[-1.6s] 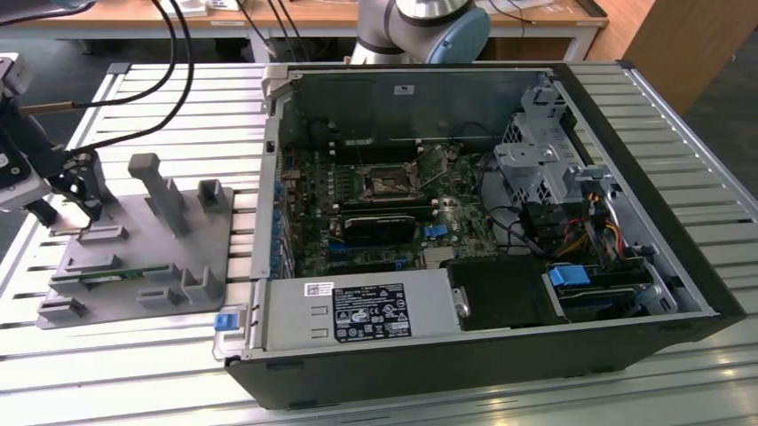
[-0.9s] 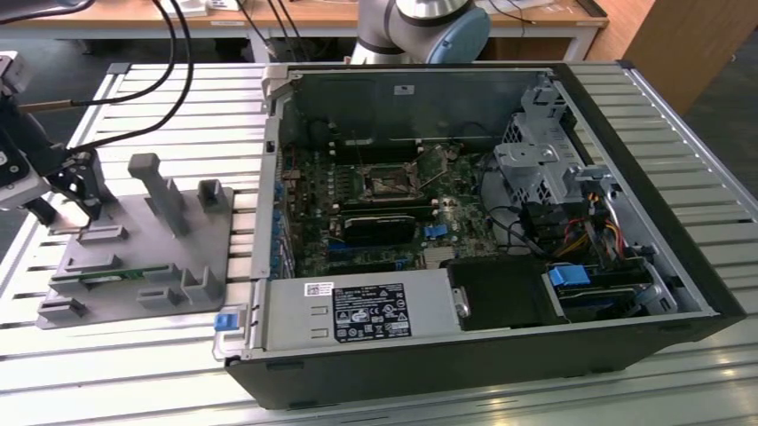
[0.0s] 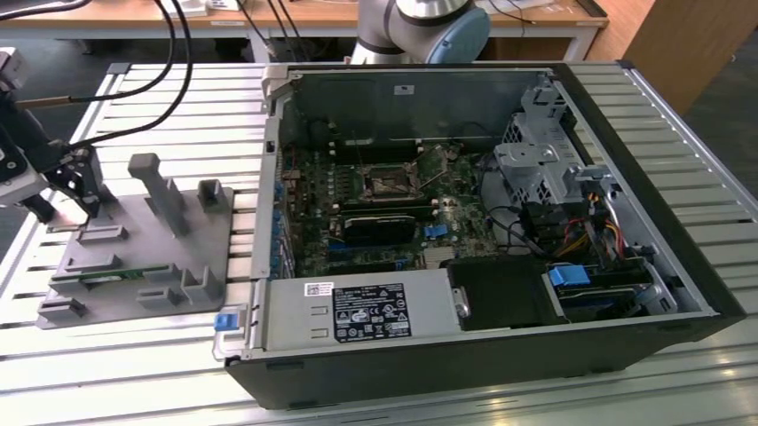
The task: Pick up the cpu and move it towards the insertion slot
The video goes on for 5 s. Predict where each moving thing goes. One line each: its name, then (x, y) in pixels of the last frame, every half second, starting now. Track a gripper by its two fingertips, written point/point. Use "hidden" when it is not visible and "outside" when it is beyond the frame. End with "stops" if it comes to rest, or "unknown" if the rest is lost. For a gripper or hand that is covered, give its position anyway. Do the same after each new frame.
square metallic CPU: (68, 213) (65, 209) (63, 206) (61, 203) (59, 200) (57, 197) (54, 194) (51, 191) (48, 187) (44, 182) (38, 175)
gripper: (91, 212)/(51, 216) (88, 208)/(49, 212) (85, 203)/(45, 207) (83, 200)/(43, 204) (82, 198)/(41, 202) (80, 195)/(39, 200) (77, 192)/(36, 196) (75, 188)/(33, 192) (71, 183)/(29, 188) (68, 178)/(25, 182) (64, 172)/(20, 176)

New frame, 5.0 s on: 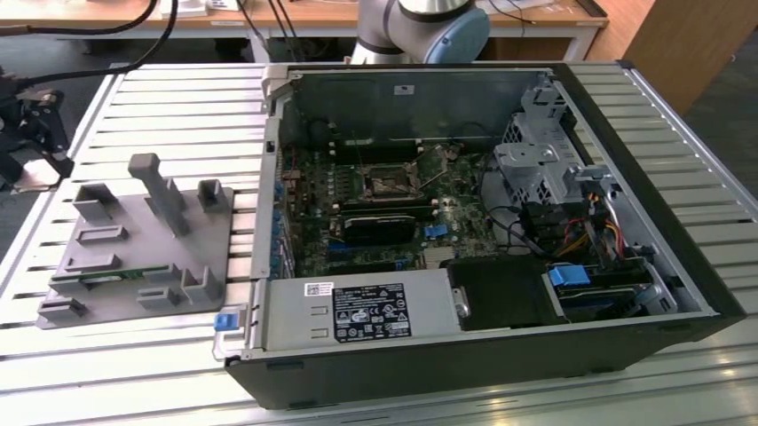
square metallic CPU: (38, 175) (33, 170) (28, 164) (24, 159) (20, 153) (14, 148) (9, 142) (5, 136) (1, 128) (0, 121) (0, 114)
gripper: (64, 172)/(20, 176) (59, 166)/(15, 170) (55, 161)/(10, 165) (51, 156)/(5, 160) (47, 151)/(1, 155) (43, 145)/outside (39, 139)/outside (34, 132)/outside (29, 125)/outside (23, 119)/outside (18, 110)/outside

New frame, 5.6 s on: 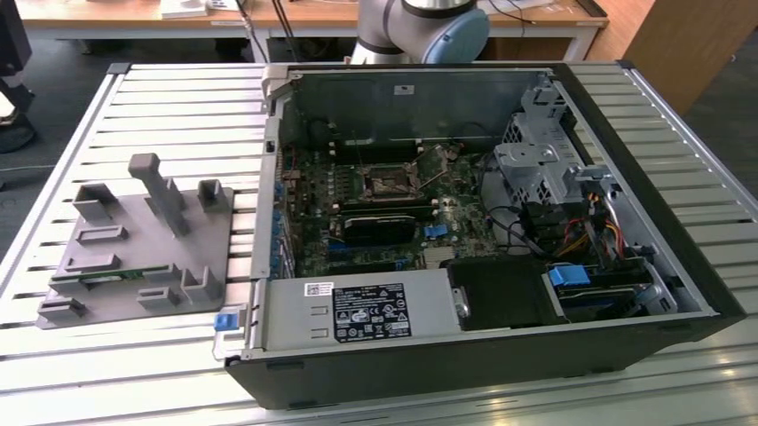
square metallic CPU: (0, 108) (11, 108) (22, 108) (34, 108) (42, 108) (52, 107) (62, 106) (72, 106) (81, 106) (90, 106) (99, 105)
gripper: (18, 103)/outside (40, 103)/outside (54, 103)/(3, 106) (64, 102)/(13, 106) (73, 102)/(22, 105) (82, 102)/(32, 105) (91, 102)/(41, 105) (100, 101)/(50, 105) (109, 101)/(59, 105) (117, 101)/(68, 104) (125, 101)/(76, 104)

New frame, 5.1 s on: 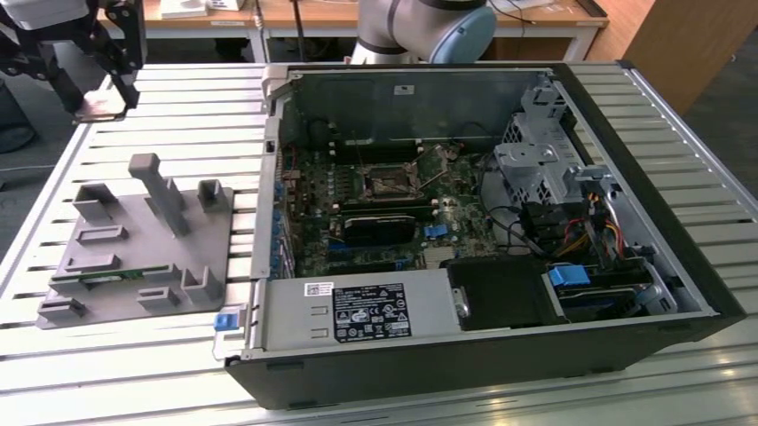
square metallic CPU: (101, 105) (108, 105) (115, 105) (123, 104) (130, 104) (138, 104) (148, 103) (156, 103) (167, 102) (179, 101) (192, 101)
gripper: (127, 101)/(78, 104) (136, 101)/(87, 104) (142, 100)/(94, 104) (149, 100)/(101, 103) (156, 99)/(108, 103) (165, 99)/(117, 102) (174, 98)/(126, 101) (182, 98)/(135, 101) (192, 97)/(145, 100) (203, 96)/(157, 99) (215, 96)/(169, 99)

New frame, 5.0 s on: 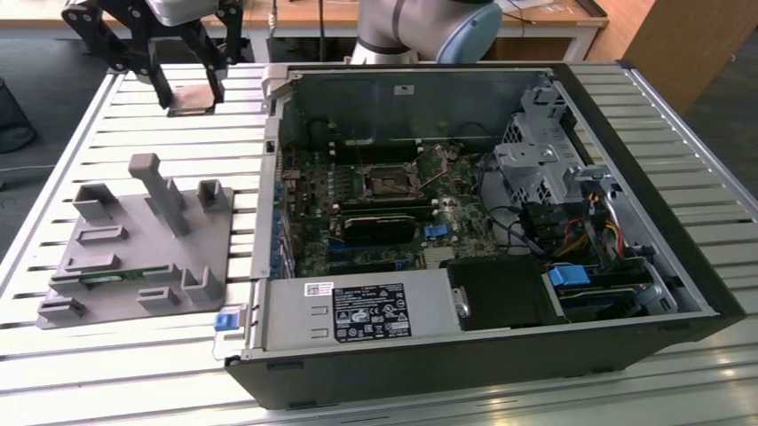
square metallic CPU: (192, 101) (200, 99) (208, 98) (214, 98) (224, 98) (233, 97) (242, 95) (252, 95) (260, 94) (267, 93) (274, 92)
gripper: (215, 96)/(169, 99) (225, 95)/(180, 98) (233, 94)/(187, 97) (238, 94)/(193, 97) (246, 93)/(202, 96) (255, 92)/(211, 95) (265, 91)/(221, 94) (273, 91)/(230, 93) (282, 90)/(239, 93) (287, 90)/(245, 92) (293, 90)/(251, 92)

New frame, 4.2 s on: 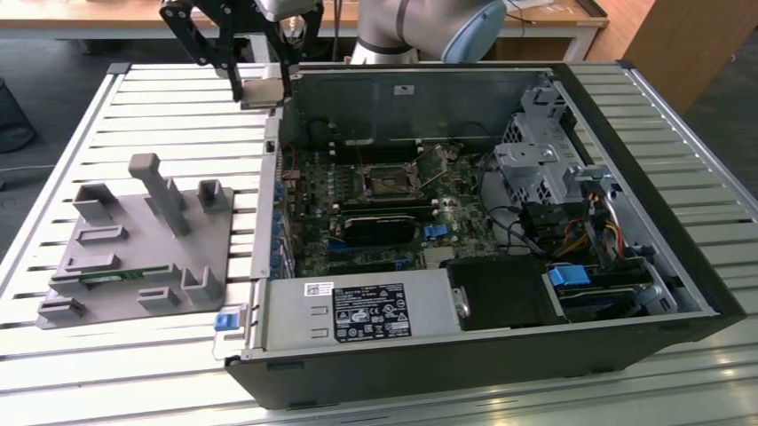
square metallic CPU: (263, 93) (270, 92) (277, 91) (283, 90) (290, 89) (297, 87) (304, 86) (310, 85) (317, 84) (323, 83) (334, 82)
gripper: (284, 90)/(242, 93) (289, 90)/(247, 92) (296, 90)/(254, 91) (303, 89)/(262, 90) (310, 88)/(270, 89) (317, 86)/(277, 87) (324, 85)/(284, 85) (331, 84)/(291, 84) (337, 82)/(298, 82) (344, 80)/(306, 80) (355, 80)/(317, 80)

